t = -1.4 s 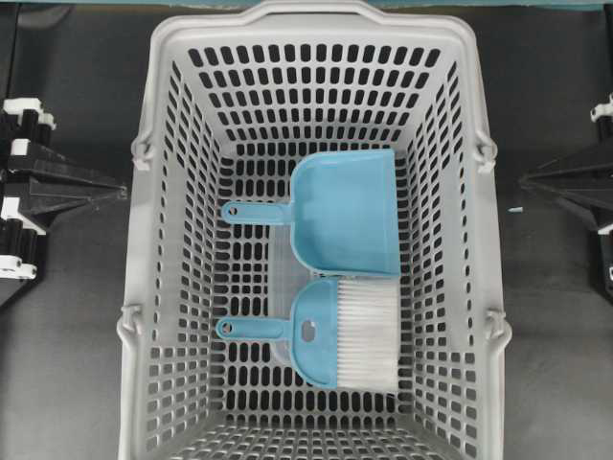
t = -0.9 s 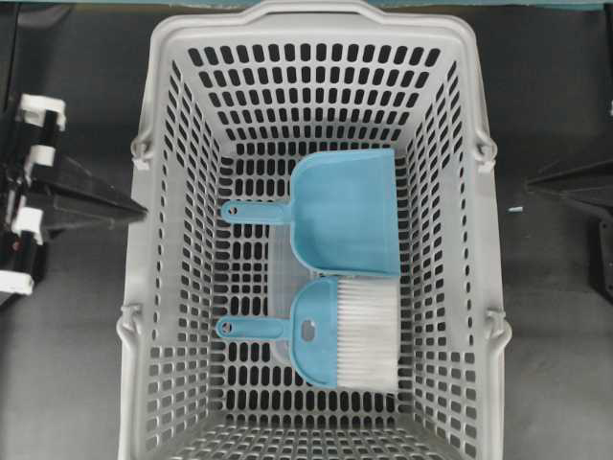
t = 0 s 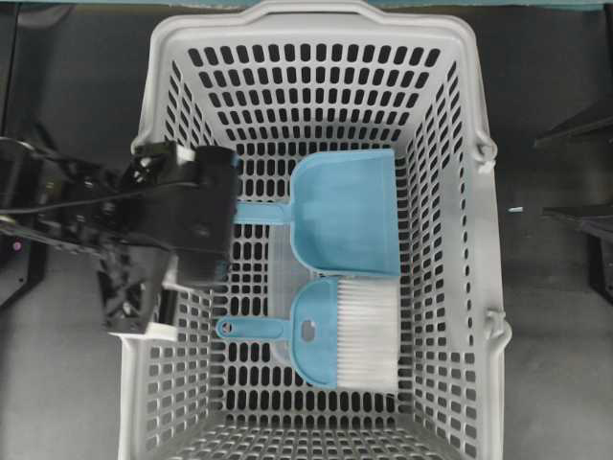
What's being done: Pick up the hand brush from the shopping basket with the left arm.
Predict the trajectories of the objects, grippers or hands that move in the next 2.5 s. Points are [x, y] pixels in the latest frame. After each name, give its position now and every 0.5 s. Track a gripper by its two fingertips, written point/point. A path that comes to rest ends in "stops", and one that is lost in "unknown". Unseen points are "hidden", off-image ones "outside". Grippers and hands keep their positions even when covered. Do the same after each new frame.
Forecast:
robot's left gripper: [235, 261]/[232, 281] [256, 284]/[247, 361] [269, 298]/[265, 369] [265, 301]/[261, 366] [258, 303]/[254, 357] [258, 320]/[256, 340]

